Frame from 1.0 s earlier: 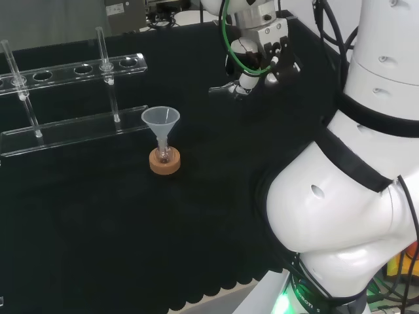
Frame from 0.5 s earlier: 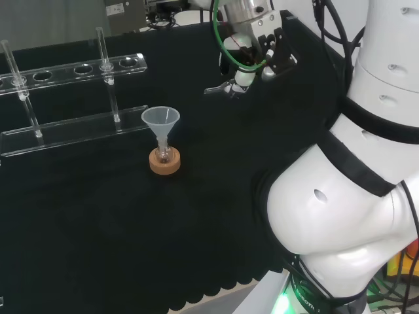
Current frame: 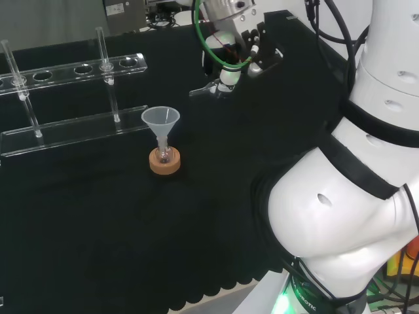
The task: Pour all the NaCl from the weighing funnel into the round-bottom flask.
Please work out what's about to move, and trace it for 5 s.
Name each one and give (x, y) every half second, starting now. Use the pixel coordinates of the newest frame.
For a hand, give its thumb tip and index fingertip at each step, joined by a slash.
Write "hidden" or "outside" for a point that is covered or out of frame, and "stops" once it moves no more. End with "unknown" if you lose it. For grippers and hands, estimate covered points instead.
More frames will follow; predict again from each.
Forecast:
clear glass weighing funnel: (213, 87) (205, 88) (197, 90) (193, 93) (192, 93) (189, 94) (188, 92) stops
five-fingered robot hand: (221, 92)/(225, 82) (214, 92)/(217, 82) (207, 93)/(208, 83) (204, 96)/(204, 85) (203, 96)/(202, 85) (201, 96)/(200, 85) (200, 94)/(198, 83) (198, 92)/(197, 82) (195, 92)/(194, 82) (195, 90)/(194, 80) (193, 88)/(192, 78)

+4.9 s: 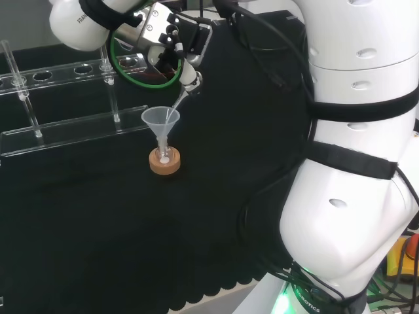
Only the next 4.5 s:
clear glass weighing funnel: (186, 90) (183, 90) (181, 89) (178, 87) (177, 87) (175, 86) (172, 85) (174, 83) (177, 79) (179, 75)
five-fingered robot hand: (194, 88)/(193, 78) (190, 89)/(188, 78) (186, 89)/(185, 78) (183, 87)/(182, 76) (181, 86)/(180, 76) (178, 86)/(178, 75) (175, 85)/(175, 74) (178, 82)/(178, 71) (182, 79)/(182, 68) (185, 73)/(184, 63)

